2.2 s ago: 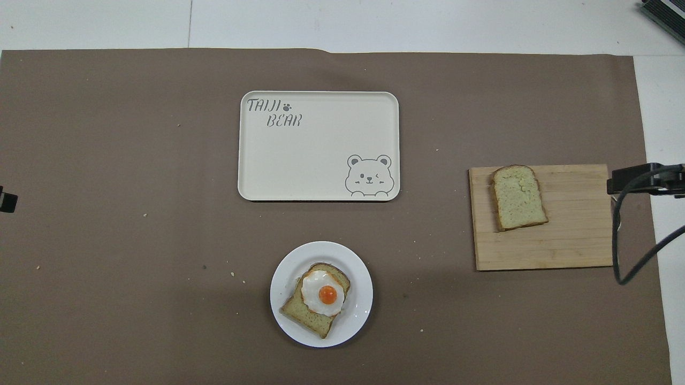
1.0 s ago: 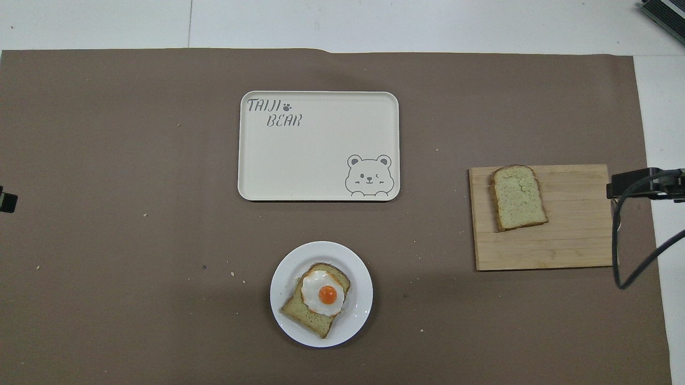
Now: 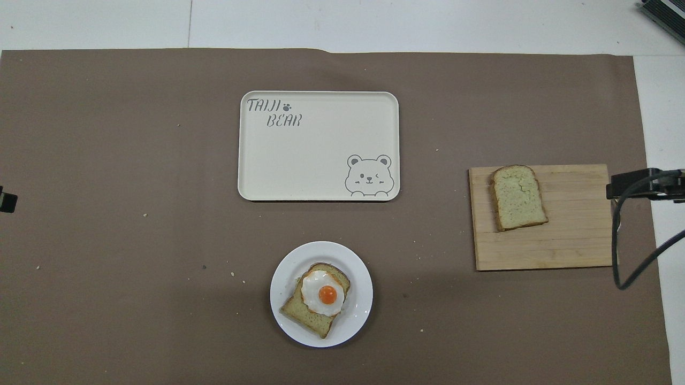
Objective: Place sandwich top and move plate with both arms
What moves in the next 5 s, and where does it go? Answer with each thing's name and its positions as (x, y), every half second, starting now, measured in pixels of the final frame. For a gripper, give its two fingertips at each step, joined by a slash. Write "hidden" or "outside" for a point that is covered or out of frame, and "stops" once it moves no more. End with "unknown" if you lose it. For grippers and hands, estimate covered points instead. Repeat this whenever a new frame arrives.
robot's right gripper: (676, 195)/(612, 191) (676, 195)/(612, 191) (675, 197)/(611, 194) (675, 197)/(611, 194) (674, 198)/(611, 194) (676, 199)/(613, 197) (664, 191)/(604, 190) (635, 167)/(587, 177) (581, 160)/(543, 171) (553, 178)/(522, 188) (548, 185)/(520, 193)

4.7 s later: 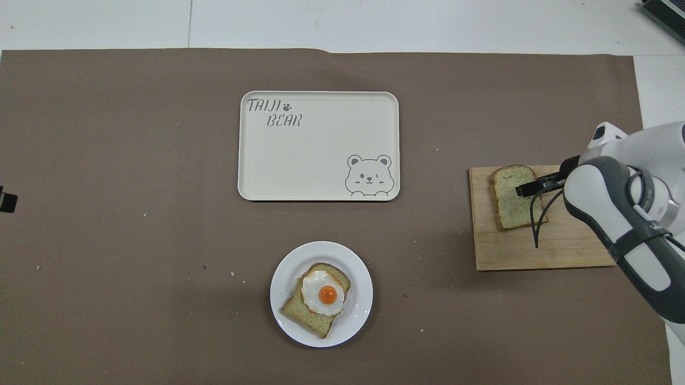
plain bread slice: (519, 198) (520, 197) (520, 197) (516, 191) (511, 194) (496, 201) (443, 208) (382, 219) (343, 244) (322, 273) (327, 277)
robot's right gripper: (549, 181)/(519, 190) (543, 185)/(522, 192) (533, 188)/(528, 189) (532, 185)/(528, 185) (541, 185)/(538, 185) (517, 194)/(513, 194) (466, 201)/(462, 201) (399, 213)/(395, 213) (365, 233)/(361, 233) (342, 264)/(338, 265) (346, 271)/(342, 271)

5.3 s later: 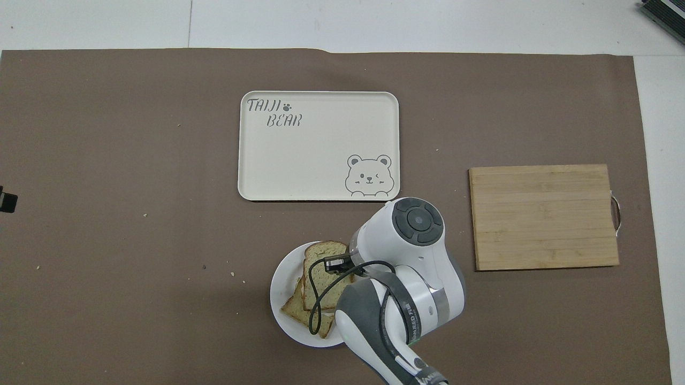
robot's left gripper: (5, 204)/outside (15, 206)/outside (69, 197)/(17, 196) (179, 201)/(151, 205) (219, 237)/(209, 237) (243, 256)/(237, 254) (280, 269)/(272, 268) (283, 273)/(277, 272) (294, 280)/(288, 278) stops
robot's right gripper: (355, 267)/(339, 269) (402, 226)/(364, 231) (458, 185)/(415, 189) (516, 168)/(469, 166) (592, 167)/(540, 161) (657, 178)/(598, 173) (661, 190)/(601, 185) (668, 192)/(606, 187) outside/(622, 189) stops

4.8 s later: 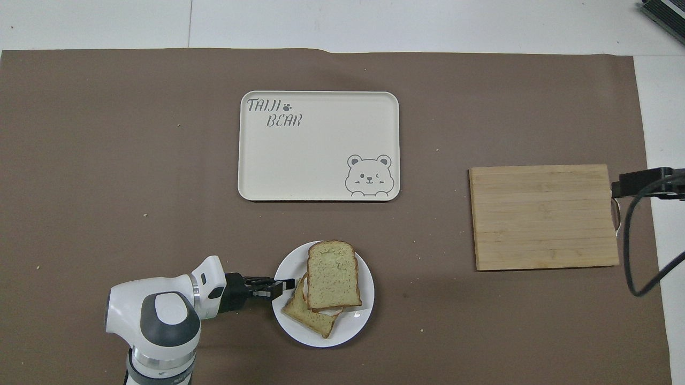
plain bread slice: (333, 275) (329, 252) (316, 169) (310, 130) (313, 118) (320, 118) stops
round white plate: (323, 294) (322, 274) (313, 192) (308, 150) (311, 138) (317, 139) stops
bread slice with fried egg: (318, 299) (316, 280) (309, 201) (306, 158) (310, 144) (316, 144) stops
robot's left gripper: (293, 280)/(292, 280) (290, 263)/(289, 263) (280, 194)/(279, 194) (277, 156)/(277, 157) (281, 142)/(280, 143) (292, 138)/(284, 145) (278, 117)/(256, 130) (259, 111)/(234, 119) (237, 109)/(208, 112) (183, 127)/(143, 117) (81, 130)/(25, 114)

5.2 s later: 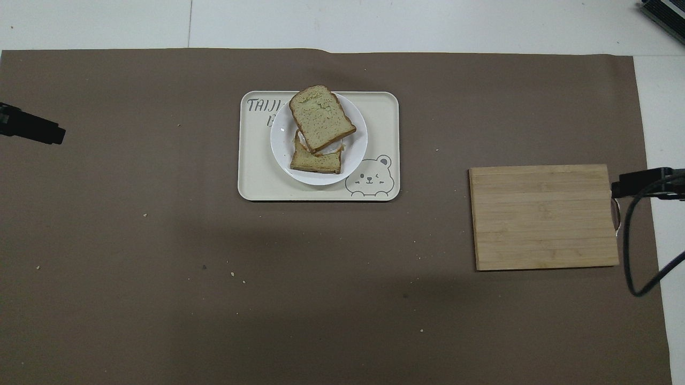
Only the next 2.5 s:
robot's left gripper: (54, 135)/outside (39, 144)/outside (2, 165)/outside outside (9, 194)/outside (14, 198)/outside

